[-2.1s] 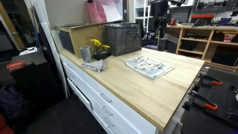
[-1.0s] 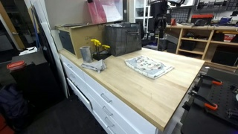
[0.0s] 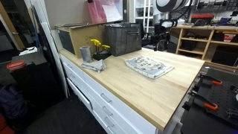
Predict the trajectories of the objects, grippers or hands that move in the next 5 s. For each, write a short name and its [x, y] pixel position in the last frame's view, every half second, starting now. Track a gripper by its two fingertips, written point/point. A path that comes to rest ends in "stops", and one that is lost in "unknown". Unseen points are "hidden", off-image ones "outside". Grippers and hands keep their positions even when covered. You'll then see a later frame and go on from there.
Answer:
gripper: [165, 48]/[156, 51] [165, 55]/[156, 56] [166, 55]/[156, 56] [163, 55]/[154, 56] [164, 58]/[155, 58] [166, 59]/[156, 59] [169, 63]/[159, 62] [171, 66]/[160, 65] stops

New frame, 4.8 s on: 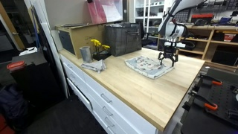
gripper: [172, 67]/[162, 65] [172, 67]/[162, 65] [171, 68]/[163, 67] [169, 67]/[163, 67] [171, 66]/[160, 64] [168, 66]/[158, 63] [164, 62]/[155, 57] [161, 61]/[152, 56] [169, 64]/[159, 59] [173, 67]/[163, 63] [173, 67]/[163, 63]

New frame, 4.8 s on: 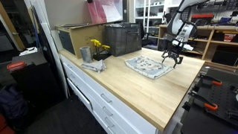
gripper: [174, 68]/[163, 63] [172, 67]/[162, 63] [170, 68]/[160, 64] [167, 66]/[157, 62] [163, 62]/[154, 58] [162, 64]/[153, 59] [164, 66]/[155, 62] [169, 62]/[158, 60] [172, 63]/[161, 62] [170, 64]/[160, 62] [169, 65]/[158, 64]

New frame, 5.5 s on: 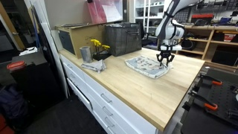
gripper: [167, 66]/[161, 66] [165, 66]/[162, 66] [169, 65]/[160, 65] [172, 65]/[162, 64] [170, 64]/[160, 62] [168, 62]/[159, 58] [171, 65]/[162, 62] [170, 66]/[166, 64] [171, 66]/[166, 64] [168, 64]/[167, 63] [166, 62]/[165, 62]

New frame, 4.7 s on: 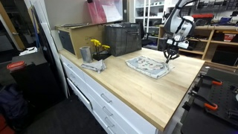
white patterned cloth: [149, 67] [150, 67] [150, 67] [150, 67] [150, 67] [149, 67] [148, 67] [145, 69] [141, 73] stops
gripper: [167, 63]/[167, 63] [164, 61]/[163, 61] [157, 59]/[156, 59] [152, 61]/[151, 61] [148, 62]/[148, 62] [141, 64]/[140, 64] [134, 67]/[134, 67] [132, 71]/[132, 71] [134, 72]/[130, 73] [140, 63]/[132, 65] [140, 61]/[131, 63]

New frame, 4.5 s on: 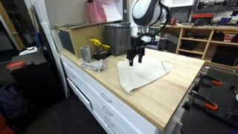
white patterned cloth: [141, 73] [141, 73] [141, 73] [141, 73] [141, 73] [141, 73] [143, 72] [145, 71] [147, 70] stops
gripper: [139, 63]/[131, 66] [140, 61]/[131, 63] [145, 61]/[136, 62] [150, 62]/[145, 62] [151, 62]/[151, 62] [156, 62]/[156, 62] [159, 61]/[159, 61] [164, 58]/[164, 58] [166, 58]/[166, 58] [161, 56]/[160, 56] [161, 60]/[161, 59]

